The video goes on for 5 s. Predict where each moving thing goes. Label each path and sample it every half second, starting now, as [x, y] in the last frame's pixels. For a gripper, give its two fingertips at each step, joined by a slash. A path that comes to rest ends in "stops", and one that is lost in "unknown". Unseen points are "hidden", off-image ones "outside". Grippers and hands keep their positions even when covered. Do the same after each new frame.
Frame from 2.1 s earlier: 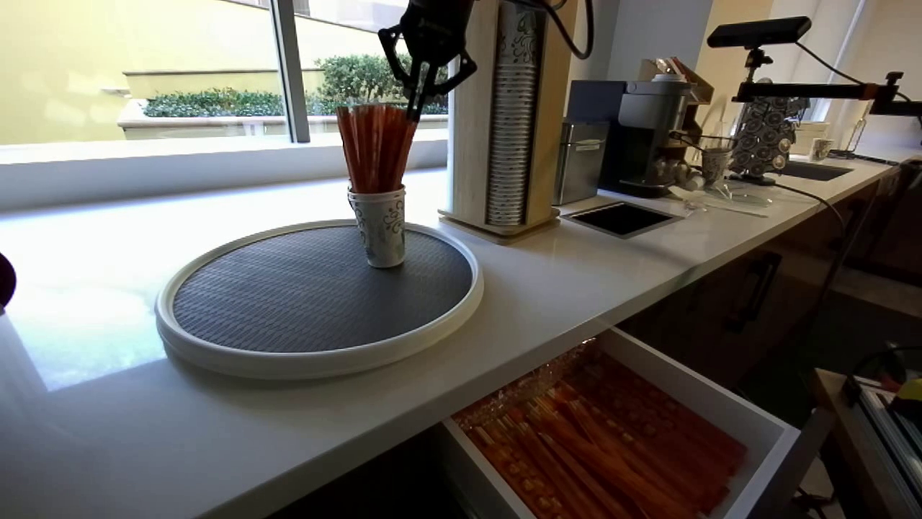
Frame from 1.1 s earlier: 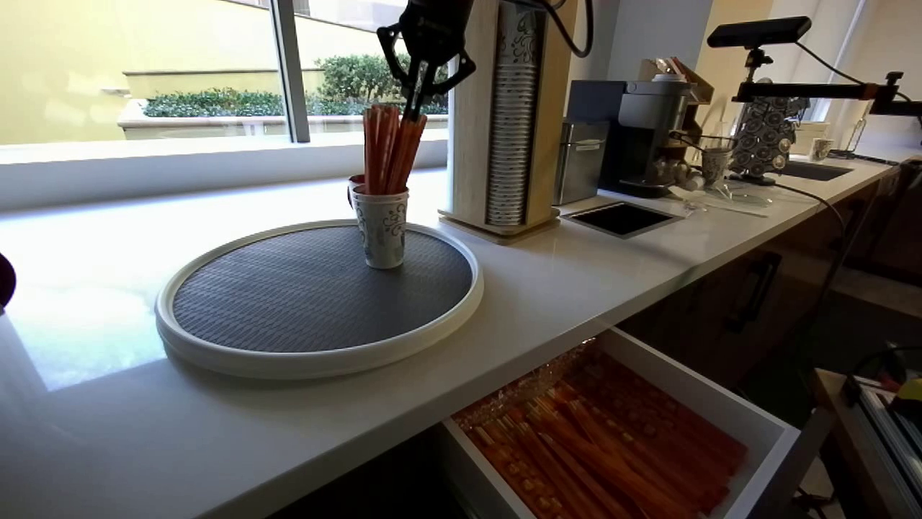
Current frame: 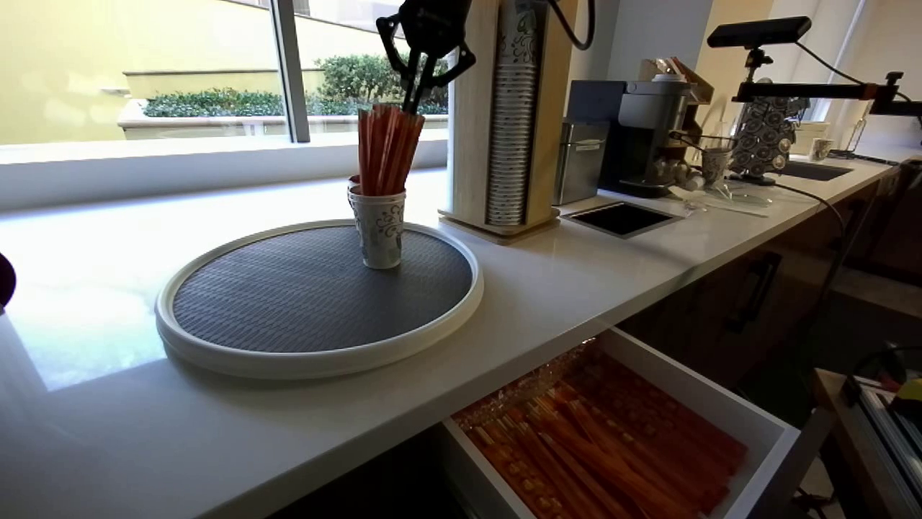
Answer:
orange wrapped straw: [393, 183] [395, 175] [396, 167] [399, 153] [401, 137] [403, 123] [408, 108] [414, 89] [415, 73] [414, 60] [495, 173]
gripper: [413, 114]/[408, 112] [416, 106]/[411, 104] [417, 96]/[413, 95] [420, 81]/[416, 80] [425, 63]/[420, 62] [428, 50]/[423, 49] [432, 35]/[428, 33] [437, 14]/[432, 12] outside outside [511, 30]/[504, 29]

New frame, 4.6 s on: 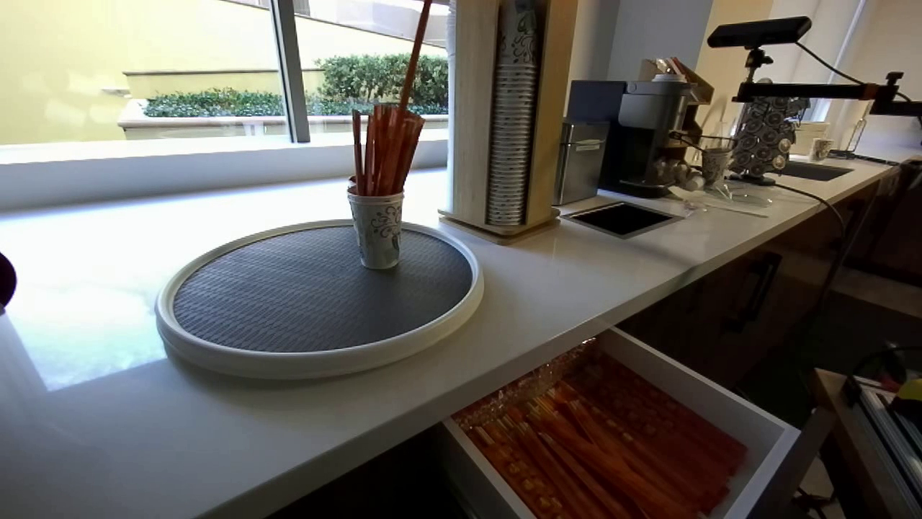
orange wrapped straw: [413, 58] [516, 202] [619, 313] [663, 353] [685, 369] [700, 383] [699, 391] [698, 400] [679, 400] [638, 424] [622, 435]
gripper: outside [530, 70]/[523, 69] [636, 220]/[629, 221] [638, 216]/[631, 216] [664, 246]/[657, 247] [672, 280]/[666, 281] [680, 293]/[674, 294] [680, 308]/[675, 309] [675, 321]/[656, 324] [673, 287]/[612, 296] [701, 220]/[618, 238]

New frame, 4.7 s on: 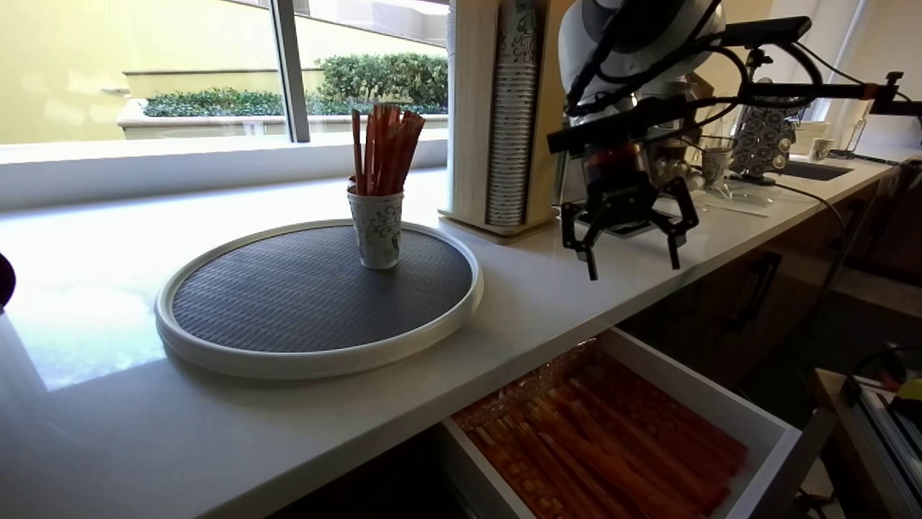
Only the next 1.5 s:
gripper: [673, 271]/[600, 281] [741, 169]/[652, 196] outside unknown

